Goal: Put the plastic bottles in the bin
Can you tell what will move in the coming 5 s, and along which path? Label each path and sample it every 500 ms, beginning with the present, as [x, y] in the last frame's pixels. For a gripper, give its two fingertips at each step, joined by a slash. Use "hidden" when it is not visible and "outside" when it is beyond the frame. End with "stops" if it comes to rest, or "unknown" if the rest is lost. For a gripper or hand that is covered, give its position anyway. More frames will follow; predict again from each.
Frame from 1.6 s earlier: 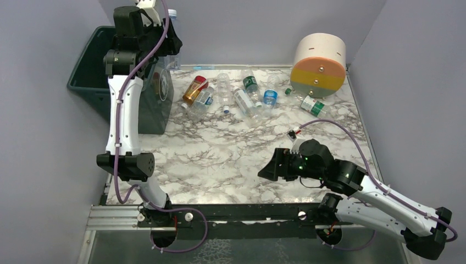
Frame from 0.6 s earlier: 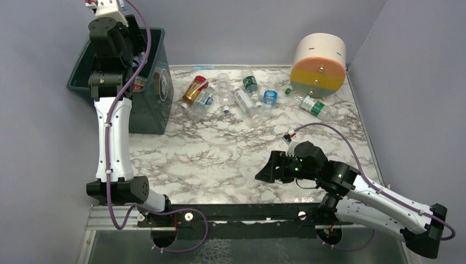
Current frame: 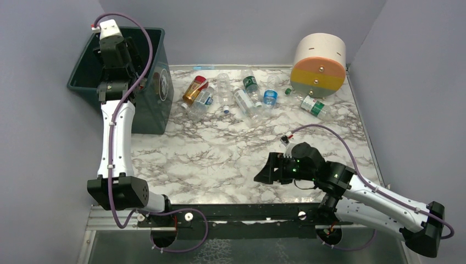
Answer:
left gripper: [106, 60]/[141, 58] [111, 60]/[143, 56] [118, 62]/[147, 55] [130, 69]/[156, 63] [129, 65]/[153, 57] [136, 54]/[159, 53] [154, 48]/[175, 54] [192, 63]/[215, 73] [196, 84]/[222, 90] [194, 94]/[219, 101] [188, 99]/[212, 106]
right gripper: [253, 179]/[259, 176] [251, 180]/[256, 176] [246, 180]/[252, 175] [237, 174]/[243, 170] [231, 175]/[236, 170] [229, 172]/[236, 168] [232, 171]/[238, 167] [242, 172]/[248, 169] [245, 173]/[251, 170] stops

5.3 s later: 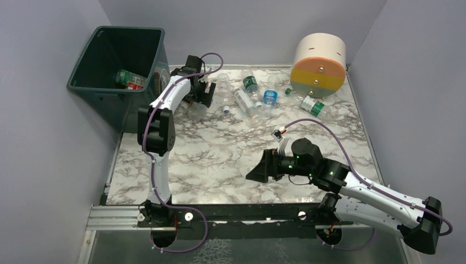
clear bottle with blue-green label and white cap: [202, 103] [202, 103] [203, 103] [205, 104] [206, 104] [205, 102] [203, 91] [200, 66] [194, 46] [175, 31] [157, 24]
left gripper: [185, 100]/[208, 108] [186, 102]/[209, 110] [189, 105]/[212, 113] [192, 107]/[214, 114] [194, 109]/[213, 115] [196, 108]/[212, 113] [194, 97]/[210, 101] [191, 79]/[207, 82] [185, 64]/[201, 67] [167, 55]/[186, 58] [152, 51]/[172, 54]

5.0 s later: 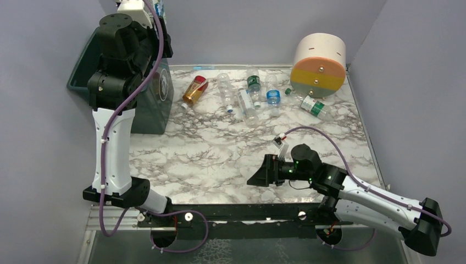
clear bottle with blue-green label and white cap: [157, 24] [135, 26] [122, 33] [122, 49] [127, 74] [130, 85] stops
left gripper: [151, 51]/[172, 54] [128, 41]/[148, 39] [114, 43]/[135, 40] [106, 47]/[130, 43] [112, 55]/[139, 51] [145, 46]/[171, 47] [188, 57]/[214, 62] [196, 73]/[220, 78] [192, 83]/[215, 87] [190, 88]/[211, 91] [187, 88]/[209, 91]

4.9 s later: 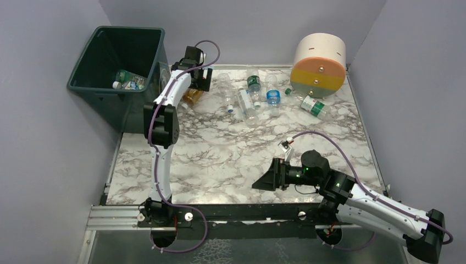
amber bottle with red label: [194, 90] [194, 90] [198, 92] [200, 93] [200, 93] [197, 79] [192, 61] [183, 41] [157, 35] [137, 34] [142, 50]
left gripper: [187, 88]/[208, 91] [188, 88]/[210, 91] [190, 92]/[210, 95] [192, 95]/[212, 98] [193, 94]/[210, 97] [191, 82]/[207, 85] [184, 69]/[201, 72] [173, 55]/[192, 58] [150, 51]/[169, 51] [130, 49]/[149, 46] [123, 52]/[146, 48]

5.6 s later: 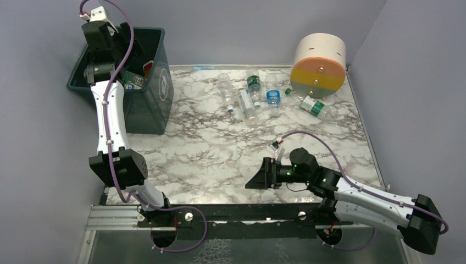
left gripper: [114, 55]/[141, 51] [124, 53]/[149, 50] [134, 49]/[157, 49] [146, 46]/[169, 51] [199, 60]/[221, 67] [223, 67]/[244, 73] [222, 66]/[243, 71] [220, 66]/[241, 68] [220, 72]/[241, 74] [220, 78]/[241, 80] [221, 82]/[243, 83]

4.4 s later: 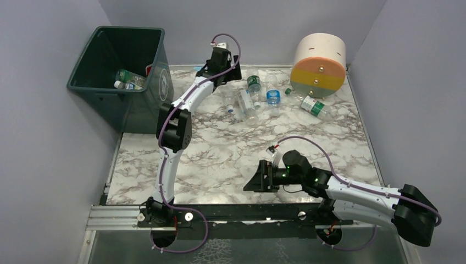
left gripper: [220, 77]/[241, 79] [221, 81]/[243, 82] [222, 85]/[244, 85] [223, 84]/[245, 85] [223, 83]/[245, 84] [224, 83]/[245, 84] [221, 82]/[242, 83] [219, 82]/[240, 83] [218, 86]/[238, 87] [219, 91]/[236, 92] [219, 94]/[234, 94]

